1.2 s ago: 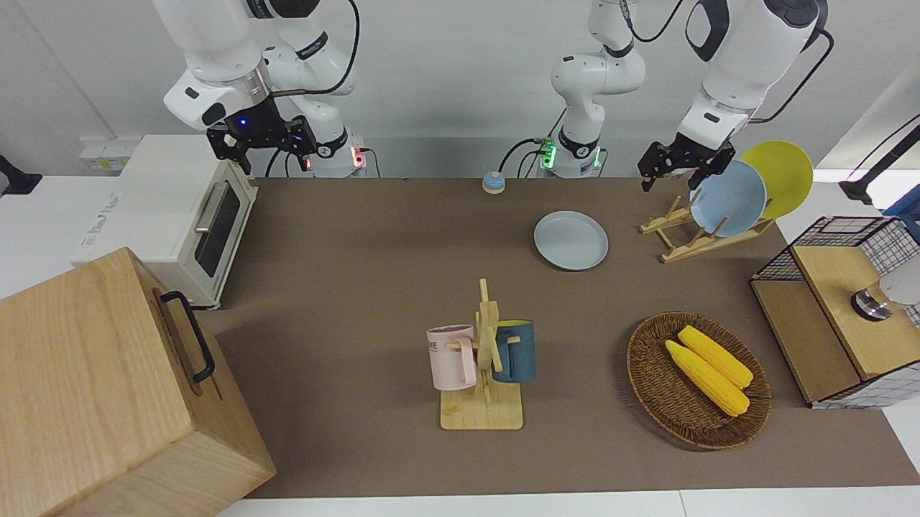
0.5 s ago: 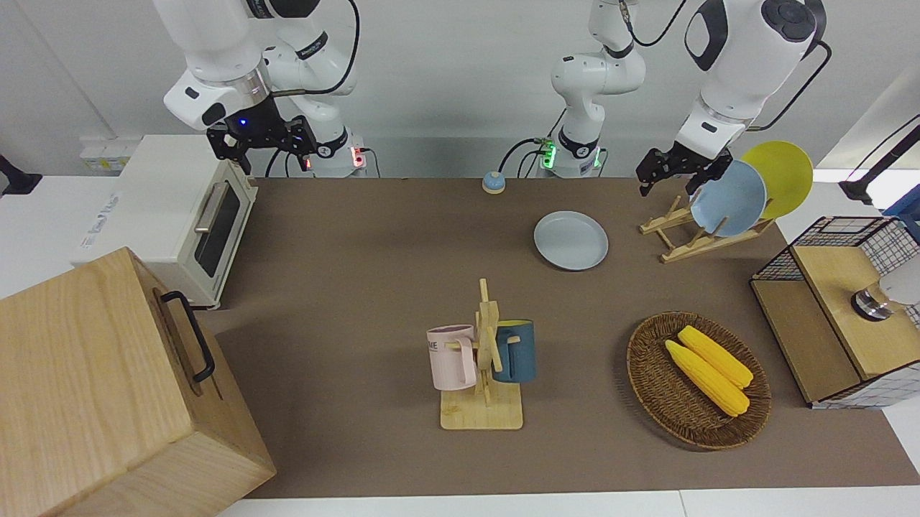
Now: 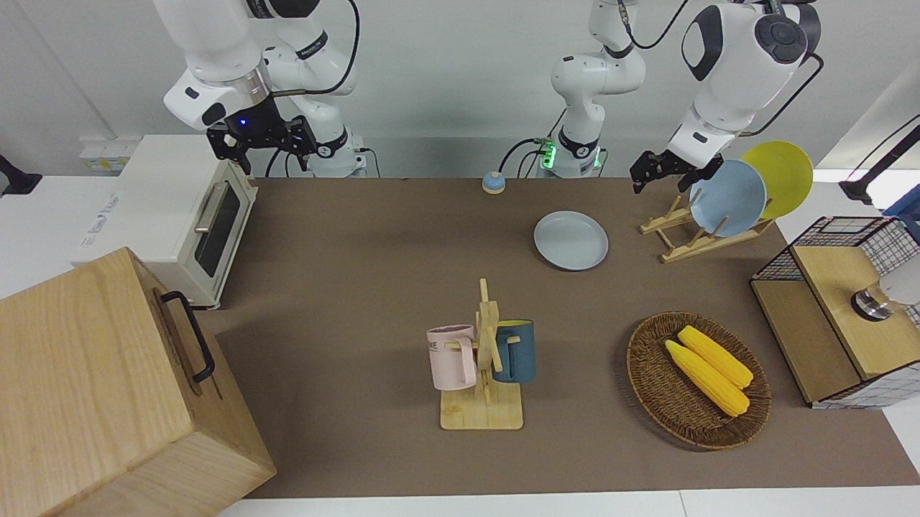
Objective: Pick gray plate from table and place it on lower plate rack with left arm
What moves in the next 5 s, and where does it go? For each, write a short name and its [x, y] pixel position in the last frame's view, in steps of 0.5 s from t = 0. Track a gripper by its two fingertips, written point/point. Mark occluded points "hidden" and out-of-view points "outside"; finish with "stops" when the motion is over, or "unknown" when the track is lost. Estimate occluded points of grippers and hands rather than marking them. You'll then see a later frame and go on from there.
gray plate: [571, 240] [571, 240] [571, 240] [571, 240] [571, 240] [571, 240] [570, 242] [574, 246] [586, 241] [604, 227] [628, 218]
robot's left gripper: [638, 190]/[680, 188] [626, 194]/[665, 192] [614, 219]/[650, 217] [599, 234]/[633, 232] [589, 243]/[622, 241] [591, 246]/[614, 245] [601, 246]/[605, 246] [606, 245]/[608, 245] [624, 237]/[626, 237] [640, 218]/[642, 218] [659, 211]/[661, 211]

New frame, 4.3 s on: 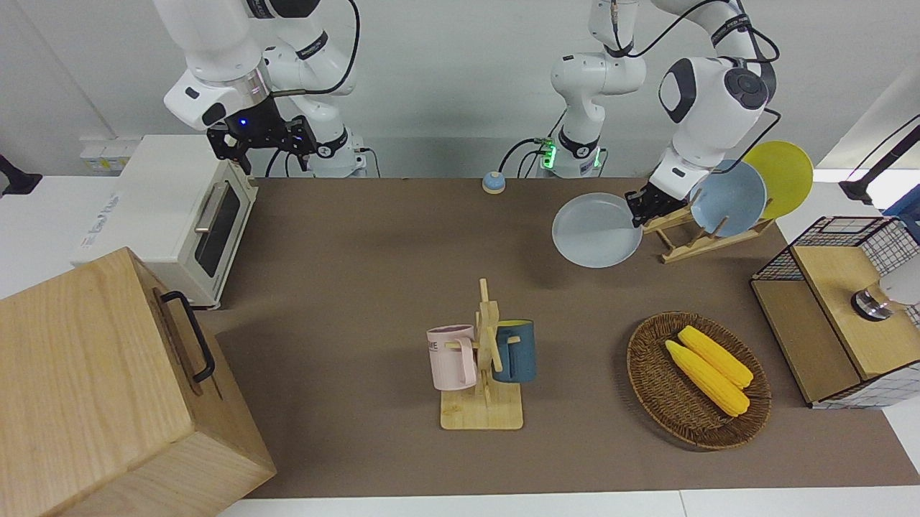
gray plate: [597, 230] [620, 221] [644, 212] [677, 205] [691, 207] [689, 216] stops
robot's left gripper: [637, 224]/[638, 224] [651, 213]/[652, 213] [682, 201]/[683, 200] [718, 186]/[720, 185] [729, 185]/[731, 184] [723, 195]/[724, 194] [708, 204]/[727, 197] [693, 207]/[735, 193] [681, 207]/[726, 193] [648, 213]/[689, 204] [646, 230]/[687, 222]

